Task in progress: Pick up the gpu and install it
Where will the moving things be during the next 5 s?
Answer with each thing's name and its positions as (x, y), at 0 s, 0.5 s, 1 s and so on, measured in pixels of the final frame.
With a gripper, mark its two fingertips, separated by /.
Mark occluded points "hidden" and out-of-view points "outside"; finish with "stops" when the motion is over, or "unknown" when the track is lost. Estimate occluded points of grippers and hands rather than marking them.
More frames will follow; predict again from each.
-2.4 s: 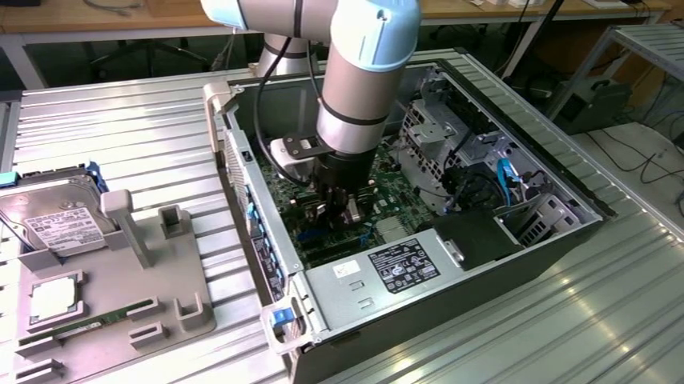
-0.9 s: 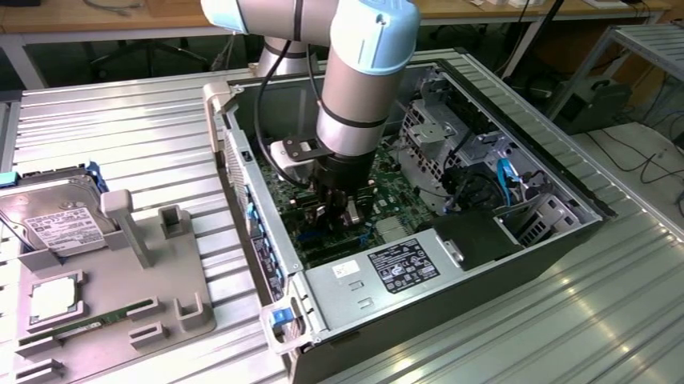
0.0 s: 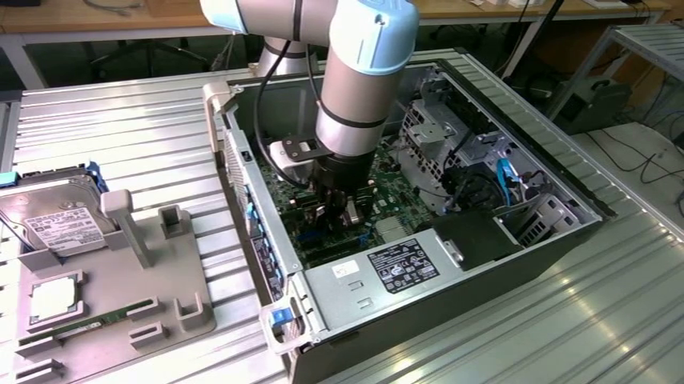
gripper: (323, 220)/(327, 230) (323, 220)/(327, 230) (323, 221)/(327, 231) (323, 221)/(327, 231) (323, 221)/(327, 231) (322, 217)/(329, 231) (323, 211)/(331, 228) (325, 203)/(333, 221) (327, 193)/(336, 210) (329, 188)/(338, 205) (332, 192)/(335, 199)

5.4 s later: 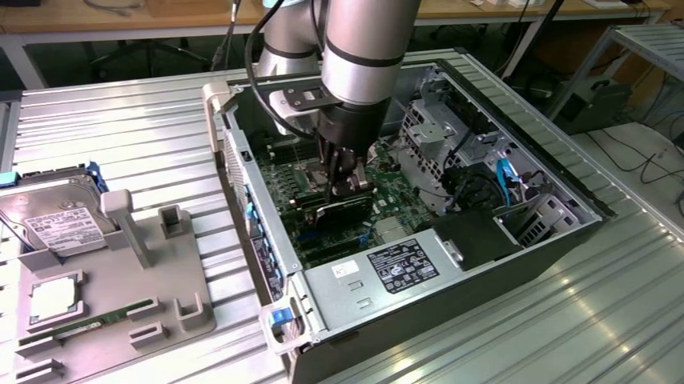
gripper: (334, 195)/(334, 196) (334, 195)/(334, 196) (334, 195)/(334, 196) (327, 197)/(327, 198) (319, 199)/(319, 200) (317, 200)/(317, 200) (317, 201)/(317, 202) (316, 204)/(316, 204) stops

